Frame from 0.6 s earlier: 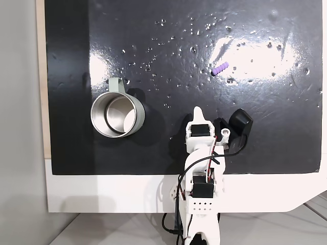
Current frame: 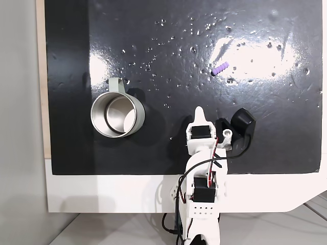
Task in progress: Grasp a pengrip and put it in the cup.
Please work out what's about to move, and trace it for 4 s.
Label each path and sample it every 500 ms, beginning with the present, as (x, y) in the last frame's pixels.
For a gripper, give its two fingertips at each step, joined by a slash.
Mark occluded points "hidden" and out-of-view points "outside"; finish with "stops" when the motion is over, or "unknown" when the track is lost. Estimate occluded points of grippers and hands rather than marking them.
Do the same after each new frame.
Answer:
purple pen grip: (220, 69) hidden hidden hidden hidden (221, 71) (224, 75) hidden hidden
gripper: (203, 108)/(203, 108) (208, 94)/(208, 94) (227, 79)/(225, 61) (226, 81)/(221, 59) (226, 79)/(221, 59) (227, 76)/(224, 64) (226, 75)/(226, 74) (208, 78)/(208, 77) (149, 98)/(148, 97)

